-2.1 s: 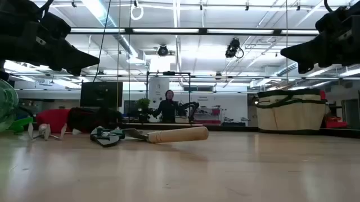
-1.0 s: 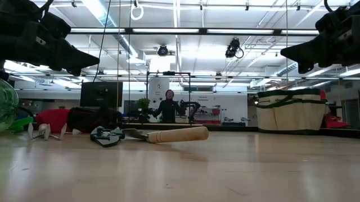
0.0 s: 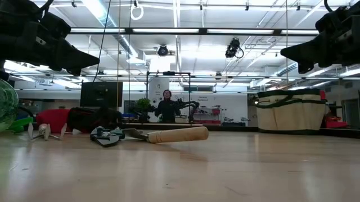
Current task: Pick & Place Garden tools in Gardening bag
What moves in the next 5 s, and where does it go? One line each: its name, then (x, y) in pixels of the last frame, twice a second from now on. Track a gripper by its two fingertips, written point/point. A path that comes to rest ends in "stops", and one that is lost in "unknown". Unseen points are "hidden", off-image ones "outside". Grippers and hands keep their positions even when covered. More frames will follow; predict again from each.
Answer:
robot's left gripper: (99, 63)/(98, 62) (99, 63)/(98, 62) (99, 63)/(98, 62) (99, 63)/(98, 62) (99, 63)/(98, 62) (99, 63)/(98, 62) (99, 62)/(98, 61) (100, 37)/(99, 36) (102, 23)/(101, 22) (116, 17)/(115, 16) (130, 2)/(129, 1)

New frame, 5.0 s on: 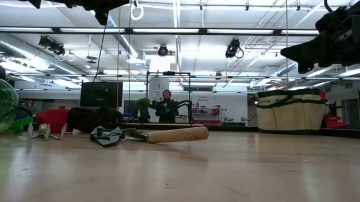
robot's left gripper: (130, 2)/(129, 1) (139, 0)/outside (138, 3)/(138, 2) (131, 10)/(130, 9) (115, 26)/(115, 26) (108, 36)/(108, 35) (103, 39)/(102, 39) (99, 38)/(99, 38) (99, 38)/(99, 38) (97, 38)/(97, 38) (90, 54)/(89, 54)

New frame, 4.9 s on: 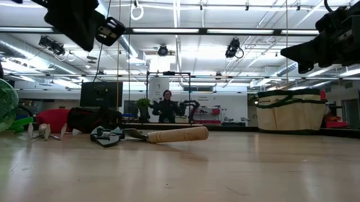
robot's left gripper: (89, 50)/(89, 50) (95, 61)/(89, 60) (103, 65)/(85, 61) (99, 71)/(77, 69) (107, 83)/(88, 85) (106, 101)/(86, 102) (102, 114)/(82, 115) (103, 114)/(82, 115) (108, 106)/(89, 106) (110, 100)/(90, 101) (110, 103)/(90, 104)

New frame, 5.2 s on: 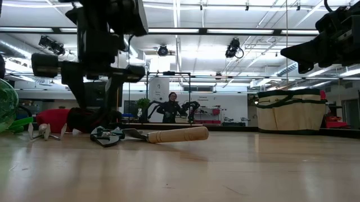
dark pruning shears with strap: (107, 136) (107, 136) (107, 136) (110, 136) (114, 136) (118, 118) (129, 97) (167, 64) (194, 38) (204, 24) (211, 14)
robot's left gripper: (107, 115)/(86, 116) (103, 135)/(82, 135) (104, 135)/(83, 135) (99, 135)/(87, 135) (93, 135)/(85, 135) (87, 123)/(81, 123) (113, 96)/(107, 96) (155, 66)/(151, 65) (178, 44)/(176, 43) (189, 32)/(187, 30) (202, 19)/(202, 16)

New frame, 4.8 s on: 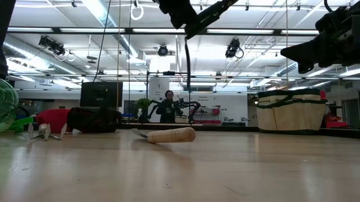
dark pruning shears with strap: (209, 16) (213, 11) (214, 11) hidden hidden hidden hidden hidden hidden hidden hidden
robot's left gripper: (197, 23)/(197, 20) (203, 18)/(202, 16) (204, 17)/(204, 14) (215, 2)/outside outside outside outside outside stops
robot's right gripper: (281, 53)/(280, 54) (281, 52)/(280, 53) (278, 42)/(277, 44) (281, 22)/(280, 23) (265, 3)/(265, 5) outside outside outside outside outside outside

